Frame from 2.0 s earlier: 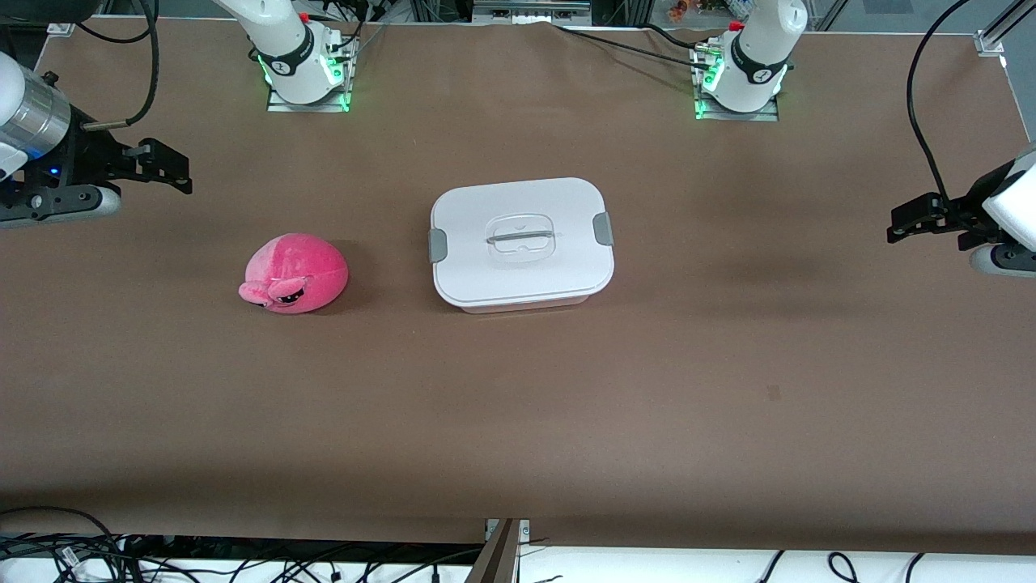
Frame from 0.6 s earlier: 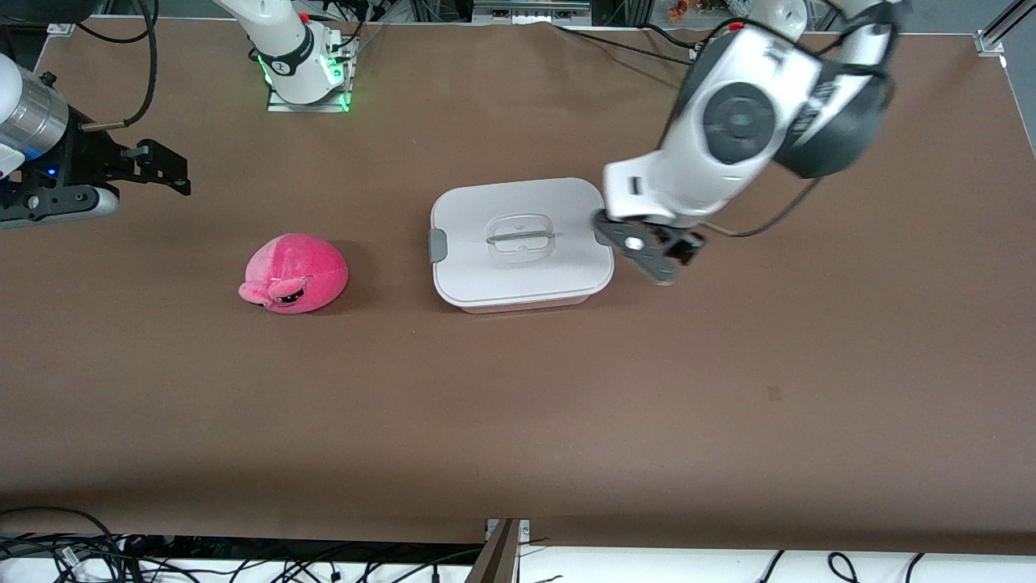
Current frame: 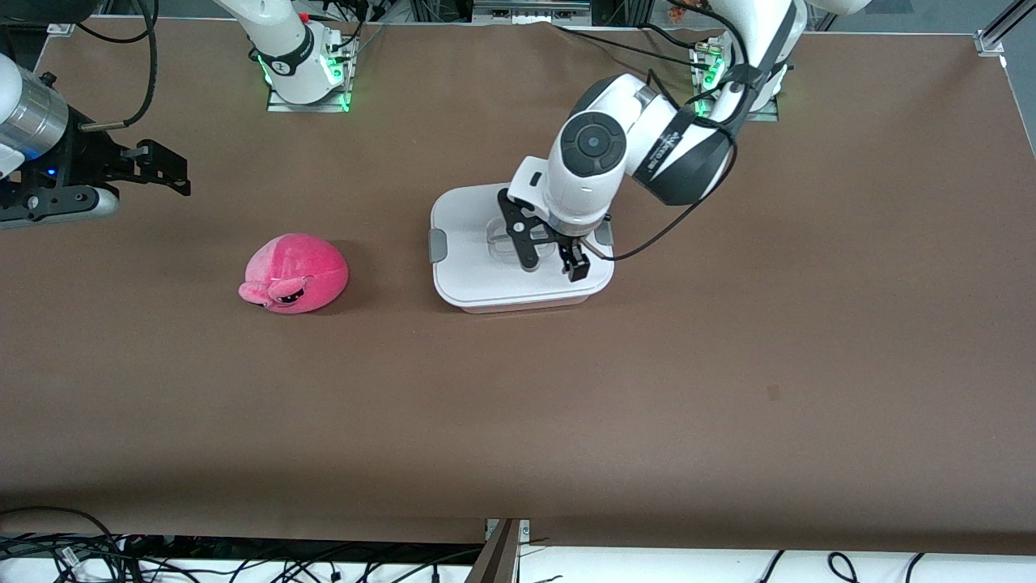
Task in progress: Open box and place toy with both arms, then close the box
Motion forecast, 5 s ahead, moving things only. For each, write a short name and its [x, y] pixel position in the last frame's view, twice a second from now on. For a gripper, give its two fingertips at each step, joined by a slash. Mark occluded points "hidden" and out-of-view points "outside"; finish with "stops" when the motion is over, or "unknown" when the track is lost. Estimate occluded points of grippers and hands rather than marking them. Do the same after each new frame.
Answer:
white box lid: [521, 241] [521, 241] [521, 241] [524, 234] [569, 243] [697, 275] [832, 299] [864, 295] stops
pink plush toy: [295, 272] [295, 272] [295, 272] [295, 272] [295, 272] [295, 272] [295, 272] [295, 272] [304, 268] [327, 257] [382, 242]
robot's left gripper: [549, 222]/[567, 267] [517, 215]/[525, 258] [518, 227]/[521, 247] [520, 227]/[520, 230] [544, 216]/[545, 219] [703, 264]/[704, 268] [854, 291]/[856, 294] [874, 287]/[876, 291] stops
robot's right gripper: [120, 198]/[185, 190] [119, 198]/[185, 190] [119, 199]/[185, 191] [119, 199]/[185, 191] [119, 199]/[185, 191] [148, 227]/[210, 219] [216, 266]/[267, 258] [250, 268]/[294, 262] [268, 267]/[285, 263] [286, 260]/[289, 258] [365, 225]/[366, 221]

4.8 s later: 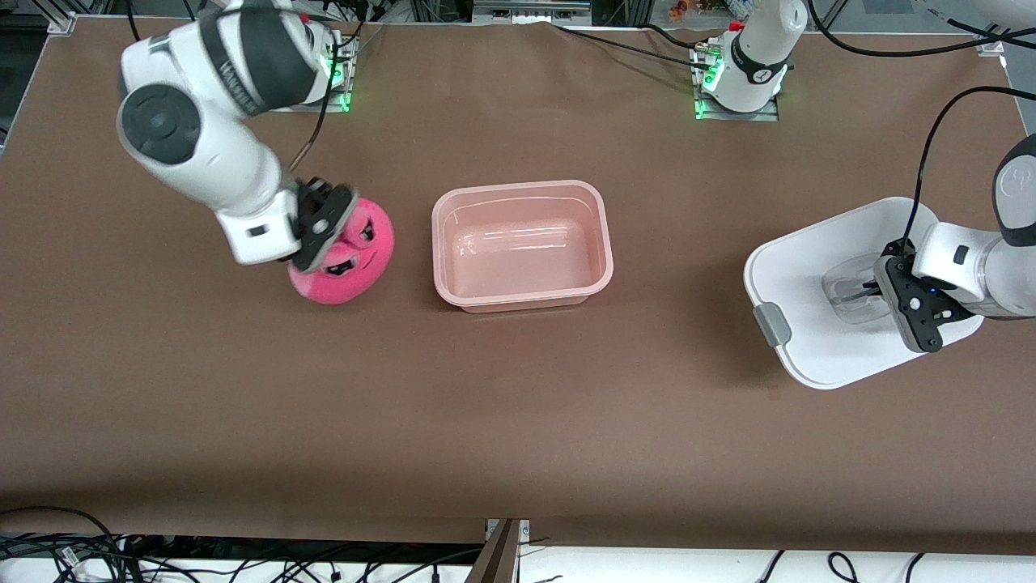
white box lid: [863, 293] [863, 293] [863, 293] [862, 292] [861, 291] [861, 291] [861, 291] [861, 291] [799, 291] [701, 276] [593, 250]
pink plush toy: [342, 251] [443, 227] [474, 223] [481, 238] [486, 248] [492, 251] [510, 256] [526, 255] [533, 254] stops
robot's left gripper: [873, 284]/[875, 288] [874, 284]/[875, 288] [873, 283]/[874, 287] [872, 283]/[874, 287] [872, 283]/[873, 287] [872, 283]/[873, 287] [872, 283]/[873, 287] [871, 283]/[873, 287] [836, 284]/[837, 288] [710, 275]/[710, 279] [583, 238]/[583, 242]
robot's right gripper: [320, 240]/[323, 236] [439, 205]/[439, 200] [473, 208]/[472, 205] [485, 228]/[485, 225] [486, 232]/[486, 229] [489, 243]/[489, 239] [519, 272]/[525, 243] [512, 280]/[524, 237] [368, 315]/[405, 269] [201, 215]/[264, 186] [129, 163]/[195, 151]

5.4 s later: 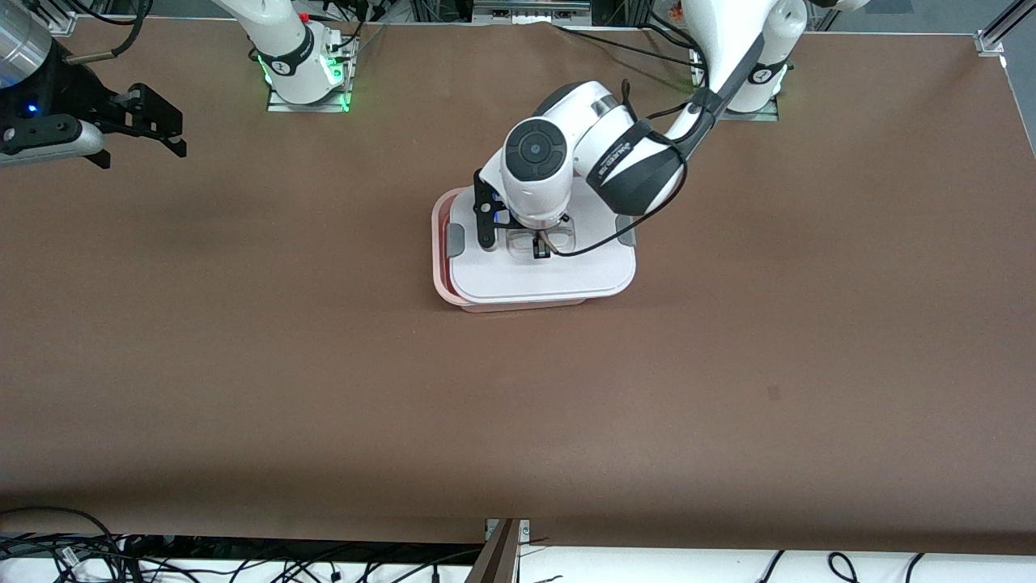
white box lid: [541, 241] [535, 241] [529, 241] [523, 241] stops
robot's left gripper: [541, 231]/[541, 234] [531, 232]/[531, 235] [526, 230]/[527, 233] stops

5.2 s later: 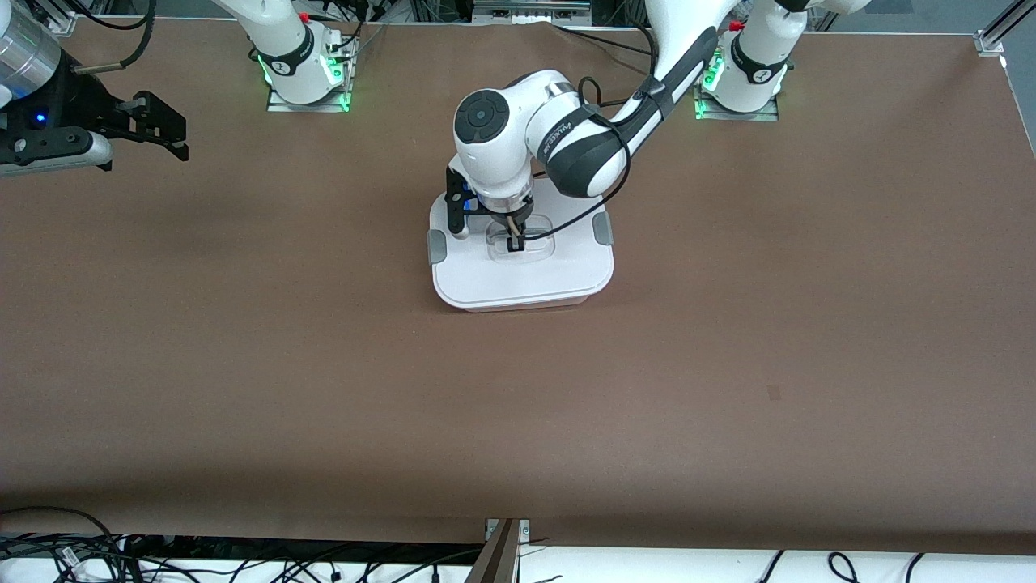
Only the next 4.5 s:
robot's left gripper: [521, 234]/[522, 237] [522, 236]/[522, 239] [522, 236]/[522, 240] [525, 223]/[526, 257] [549, 240]/[562, 287] [656, 298]/[687, 345] [801, 340]/[852, 380] [918, 288]/[991, 306] [900, 241]/[968, 245] unknown

